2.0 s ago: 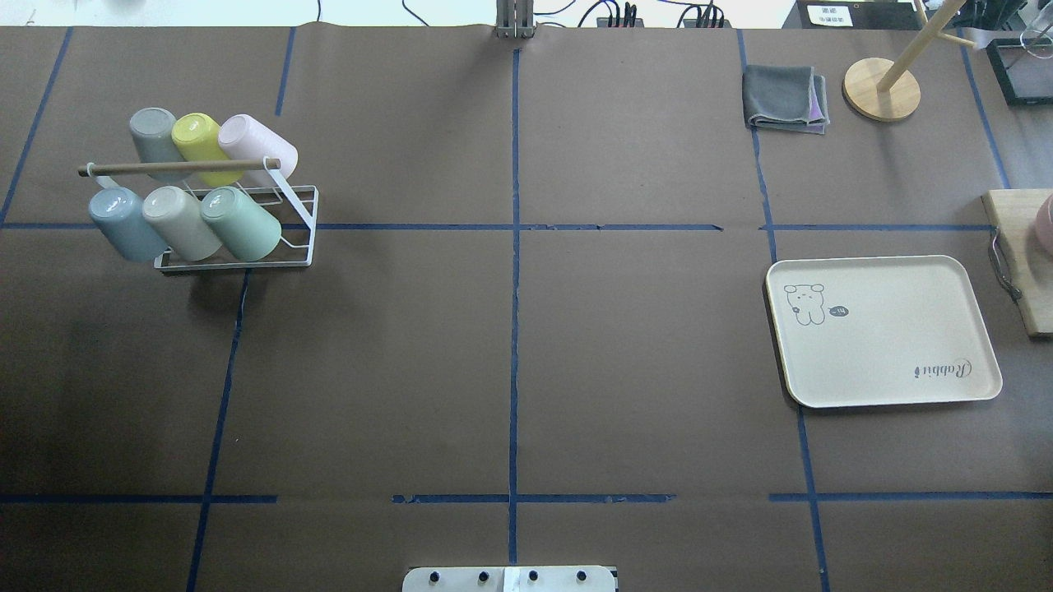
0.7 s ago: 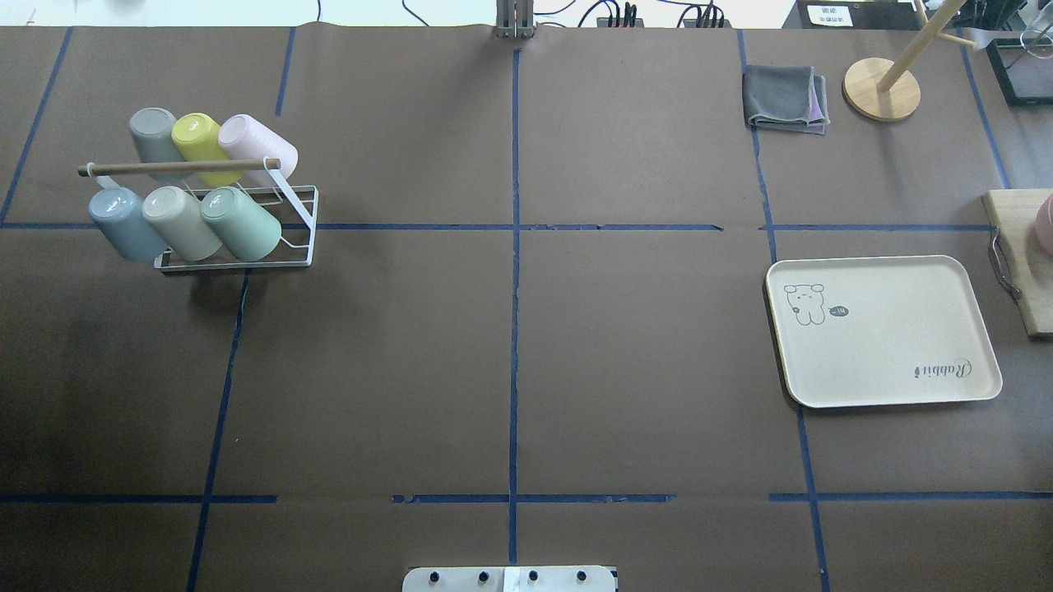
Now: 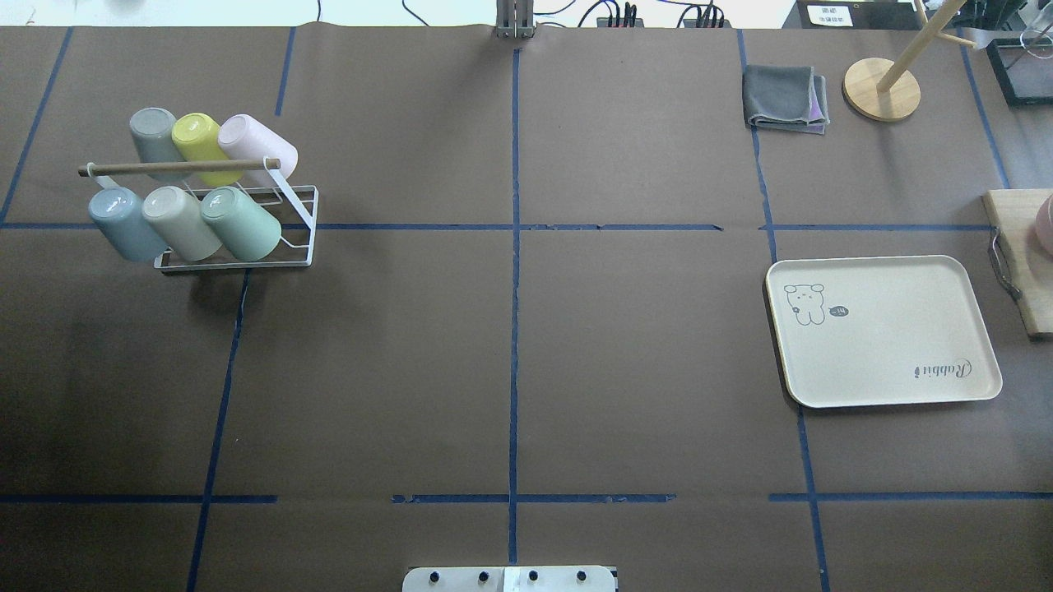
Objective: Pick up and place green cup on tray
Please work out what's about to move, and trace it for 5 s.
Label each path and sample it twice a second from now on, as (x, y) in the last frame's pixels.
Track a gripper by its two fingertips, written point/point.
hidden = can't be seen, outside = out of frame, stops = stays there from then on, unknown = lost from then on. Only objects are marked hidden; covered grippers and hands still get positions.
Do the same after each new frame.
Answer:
cream rabbit tray: (882, 331) (882, 331) (882, 331) (882, 331) (882, 331) (882, 331) (882, 331) (882, 331) (883, 330) (881, 323) (870, 309)
robot's right gripper: outside outside outside (997, 295)/outside (970, 322)/(1029, 325) (967, 335)/(1025, 337) (968, 339)/(1022, 341) (971, 343)/(1012, 344) (975, 345)/(1005, 346) (980, 342)/(985, 342) (976, 324)/(980, 324)

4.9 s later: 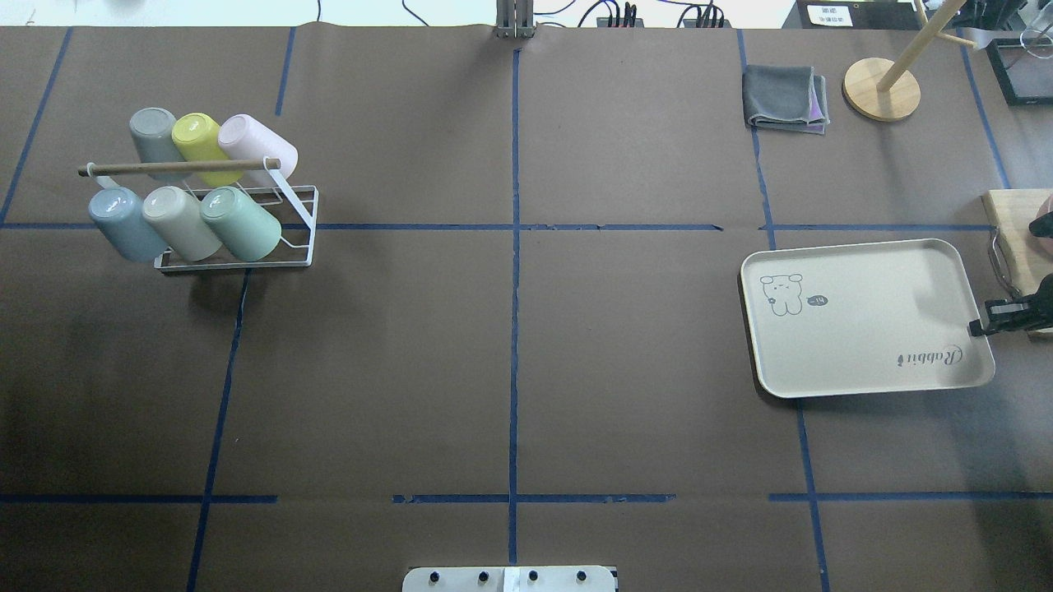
cream rabbit tray: (867, 317) (872, 277) (826, 231) (664, 212) (592, 258) (527, 309) (508, 332) stops
robot's right gripper: (974, 330)/(978, 330) (995, 297)/(997, 297) (939, 250)/(942, 251) (782, 244)/(785, 245) (652, 315)/(655, 316) (615, 345)/(619, 346) (614, 351)/(619, 351) (599, 339)/(642, 347) (621, 294)/(678, 311) (682, 246)/(744, 265) (768, 224)/(838, 232)

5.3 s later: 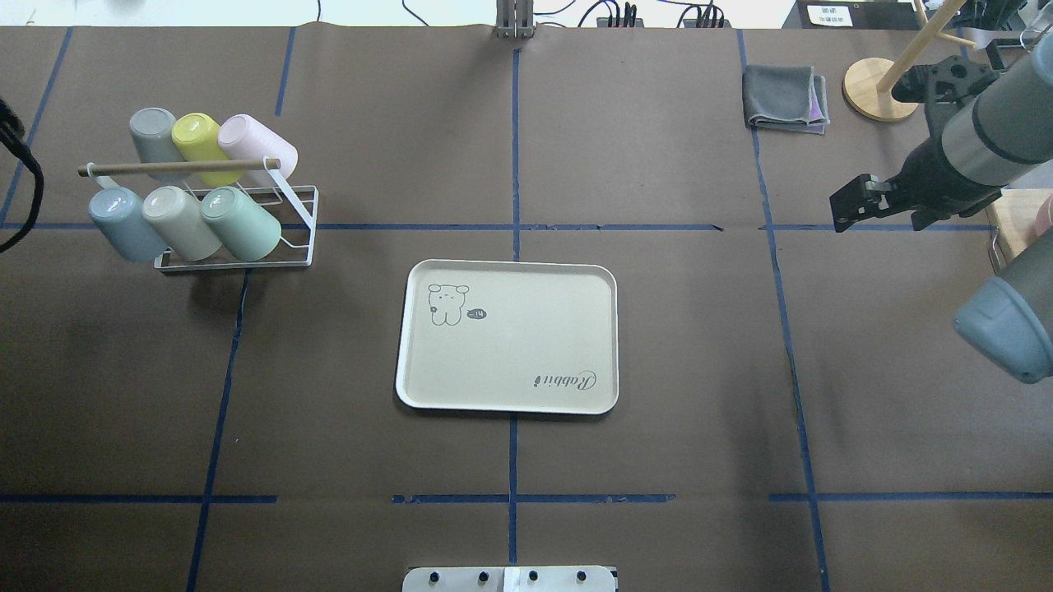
robot's left gripper: outside outside/(1, 199) (119, 160)/(93, 239) (228, 189)/(171, 244) (254, 211)/(193, 257) (271, 229)/(207, 267) (282, 228)/(220, 263) (280, 215)/(220, 248) (269, 206)/(211, 239) (264, 203)/(208, 235) (261, 202)/(207, 233)
robot's right gripper: (833, 226)/(905, 224) (906, 228)/(979, 220) (927, 237)/(1001, 230) (933, 242)/(1006, 235) stops

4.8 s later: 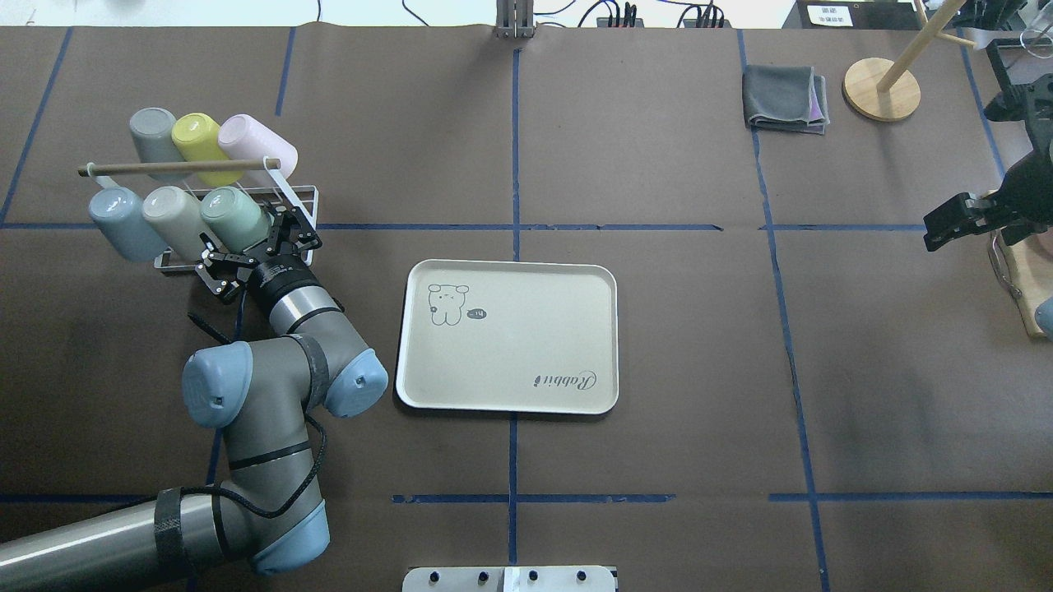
green cup: (240, 222) (239, 222) (235, 218) (232, 211) (230, 203) (229, 194) (219, 178) (191, 145) (205, 147) (218, 150) (243, 162)
robot's left gripper: (263, 202)/(207, 235) (259, 200)/(207, 230) (254, 199)/(209, 225) (249, 192)/(209, 216) (250, 184)/(208, 208) (249, 176)/(206, 200) (242, 162)/(197, 186) (214, 124)/(166, 152) (189, 78)/(141, 114) (213, 97)/(190, 149) (248, 148)/(249, 204)

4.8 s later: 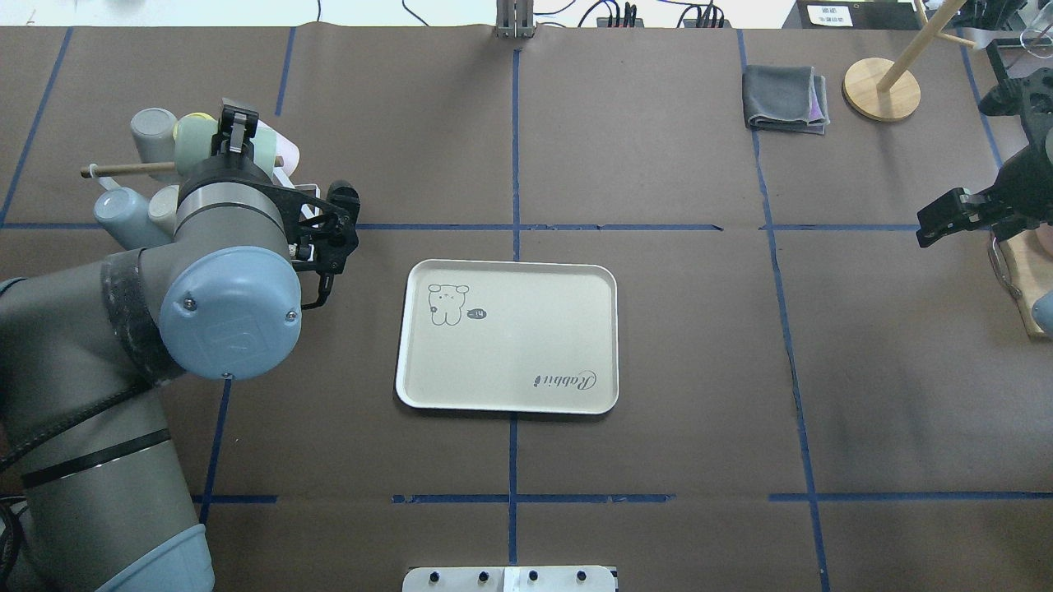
green cup: (225, 151) (261, 173) (297, 196) (352, 216) (398, 238) (444, 260) (475, 266) (497, 266) (510, 270) (511, 277) (512, 281)
robot's left gripper: (233, 122)/(224, 177) (259, 169)/(269, 224) (288, 193)/(314, 244) (328, 206)/(363, 253) (366, 228)/(408, 270) (427, 244)/(469, 280) (471, 250)/(506, 290) (497, 247)/(528, 284) (497, 259)/(526, 292) (499, 271)/(529, 301) (505, 270)/(535, 300)
robot's right gripper: (922, 241)/(994, 235) (922, 241)/(994, 235) (922, 240)/(994, 234) (923, 239)/(994, 233) (926, 238)/(998, 233) (931, 236)/(1004, 231) (934, 236)/(1007, 232) (940, 233)/(1013, 229) stops

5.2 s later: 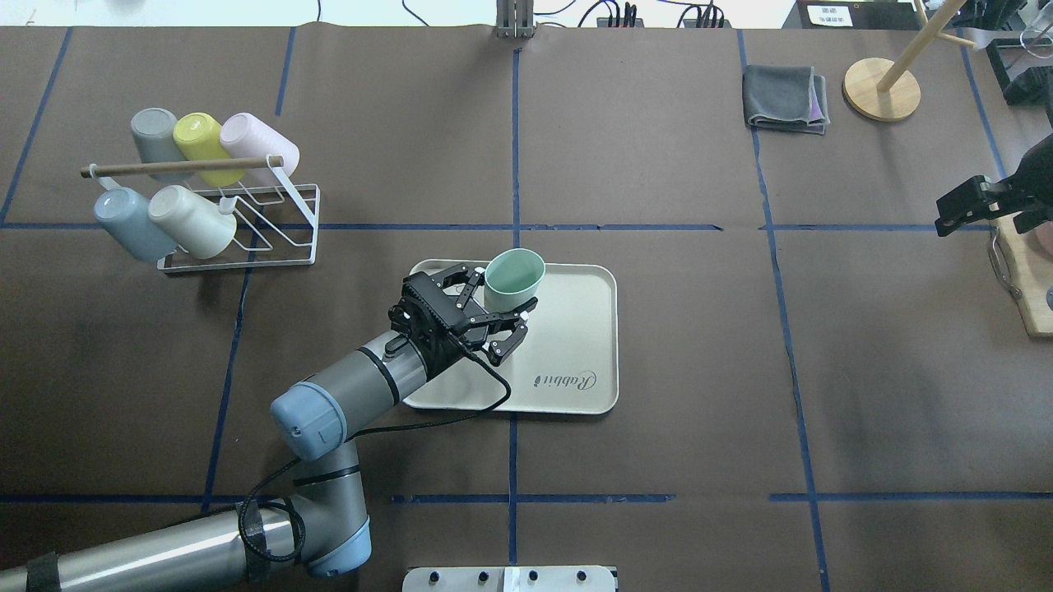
robot's left gripper: (505, 270)/(535, 300) (497, 266)/(533, 302) (495, 262)/(538, 305) (516, 240)/(565, 287) (507, 191)/(561, 241) (424, 100)/(482, 144) (210, 16)/(274, 43) outside/(46, 42) outside outside outside
robot's right gripper: (941, 230)/(1014, 227) (942, 231)/(1015, 227) (942, 231)/(1015, 228) (942, 231)/(1015, 228) (943, 229)/(1016, 226) (946, 225)/(1019, 222) (950, 220)/(1023, 218) (968, 211)/(1039, 209) outside outside outside

